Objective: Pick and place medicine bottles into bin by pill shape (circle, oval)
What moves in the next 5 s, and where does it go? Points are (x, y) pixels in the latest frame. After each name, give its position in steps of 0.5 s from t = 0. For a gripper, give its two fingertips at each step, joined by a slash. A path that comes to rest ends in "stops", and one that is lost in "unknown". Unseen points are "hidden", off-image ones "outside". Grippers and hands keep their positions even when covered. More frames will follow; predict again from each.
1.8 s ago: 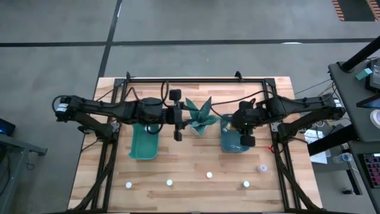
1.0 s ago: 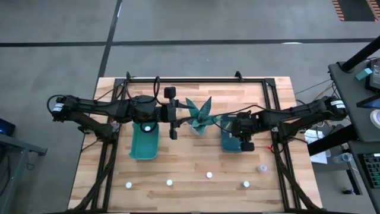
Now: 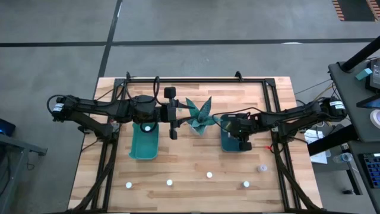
robot's left gripper: (195, 108)/(196, 115) (195, 108)/(196, 115) (195, 108)/(196, 116) (192, 112)/(193, 119) (186, 117)/(186, 123) (179, 144)/(180, 150) (178, 164)/(178, 170) (169, 187)/(170, 194) (167, 186)/(168, 194) (166, 180)/(165, 192) (170, 178)/(170, 190)
robot's right gripper: (235, 136)/(235, 133) (234, 137)/(234, 132) (232, 135)/(232, 129) (232, 137)/(232, 132) (223, 141)/(222, 137) (215, 147)/(215, 144) (218, 156)/(216, 153) (227, 176)/(225, 172) (227, 178)/(226, 174) (226, 177)/(225, 173) (223, 171)/(222, 168)

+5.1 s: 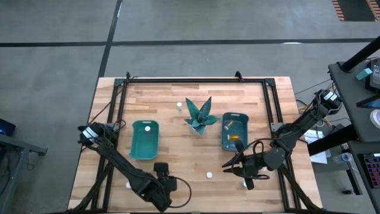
clear white-capped pill bottle: hidden hidden hidden hidden (196, 168) (201, 166) (202, 166) (204, 165) (209, 161) (211, 157) (211, 155)
robot's left gripper: (171, 178)/(171, 190) (170, 179)/(171, 186) (173, 179)/(173, 184) (189, 172)/(189, 177) (197, 163)/(197, 169) (200, 163)/(200, 168) (201, 162)/(201, 167) (201, 158)/(200, 169) (200, 156)/(199, 168) (204, 149)/(204, 160) (210, 149)/(210, 161)
robot's right gripper: (223, 171)/(222, 168) (223, 171)/(222, 168) (223, 171)/(222, 168) (214, 166)/(213, 158) (207, 171)/(205, 161) (202, 173)/(200, 163) (201, 169)/(201, 165) (203, 169)/(203, 164) (210, 163)/(209, 158) (209, 159)/(209, 154) (209, 158)/(209, 153)

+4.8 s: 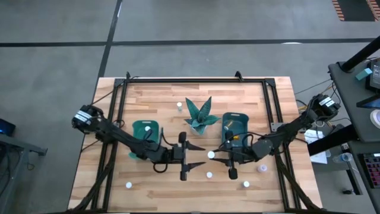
clear white-capped pill bottle: (211, 155) (211, 154) (211, 153) (211, 153) (210, 151) (210, 150) (210, 150) (217, 143) (225, 134) (237, 121) (240, 120)
robot's left gripper: (205, 150)/(206, 162) (213, 150)/(214, 162) (214, 151)/(215, 156) (214, 151)/(214, 155) (210, 148)/(211, 152) (211, 148)/(211, 152) (211, 148)/(211, 152) (210, 146)/(211, 154) (201, 140)/(202, 151) (191, 129)/(192, 140) (189, 128)/(191, 140)
robot's right gripper: (209, 158)/(209, 153) (209, 158)/(209, 153) (209, 157)/(209, 152) (211, 159)/(211, 149) (214, 155)/(214, 144) (208, 155)/(209, 144) (208, 152)/(208, 146) (208, 152)/(209, 146) (224, 134)/(226, 130) (237, 118)/(240, 116) (238, 119)/(241, 117)

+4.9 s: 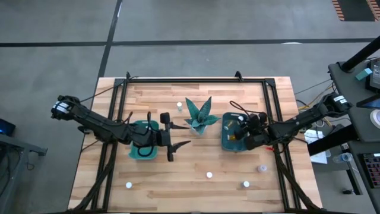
robot's left gripper: (190, 128)/(191, 140) (189, 128)/(191, 139) (189, 128)/(191, 139) (185, 134)/(186, 145) (165, 174)/(168, 180) (129, 186)/(137, 192) (124, 184)/(131, 190) (126, 183)/(132, 189) (128, 185)/(131, 188) (161, 175)/(163, 178) (165, 149)/(166, 153)
robot's right gripper: (238, 119)/(241, 116) (236, 121)/(239, 118) (234, 121)/(239, 118) (231, 121)/(235, 116) (235, 115)/(238, 109) (234, 118)/(237, 112) stops

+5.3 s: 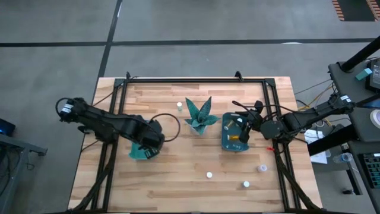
robot's left gripper: (149, 137)/(151, 140) (139, 137)/(141, 141) (138, 138)/(141, 141) (139, 139)/(141, 142) (139, 138)/(142, 142) (139, 137)/(142, 143) (158, 138)/(160, 144) (186, 138)/(185, 146) (191, 142)/(190, 149) (178, 136)/(178, 144) (174, 134)/(174, 142)
robot's right gripper: (232, 119)/(235, 113) (232, 119)/(235, 113) (232, 119)/(235, 113) (232, 119)/(235, 113) (232, 119)/(235, 113) (232, 119)/(235, 113) (232, 119)/(235, 113) (225, 137)/(226, 131) (218, 152)/(219, 145) (221, 167)/(221, 160) (216, 173)/(216, 166)

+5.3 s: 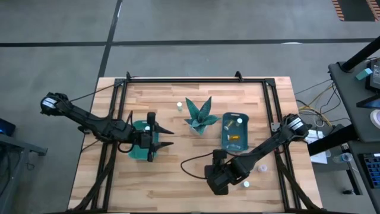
robot's right gripper: (213, 177)/(213, 167) (210, 179)/(210, 169) (209, 179)/(209, 171) (209, 177)/(208, 172) (215, 163)/(215, 158) (230, 139)/(231, 134) (234, 128)/(236, 124) (233, 128)/(235, 124) (232, 130)/(234, 126) (232, 130)/(234, 125) (233, 129)/(235, 123)

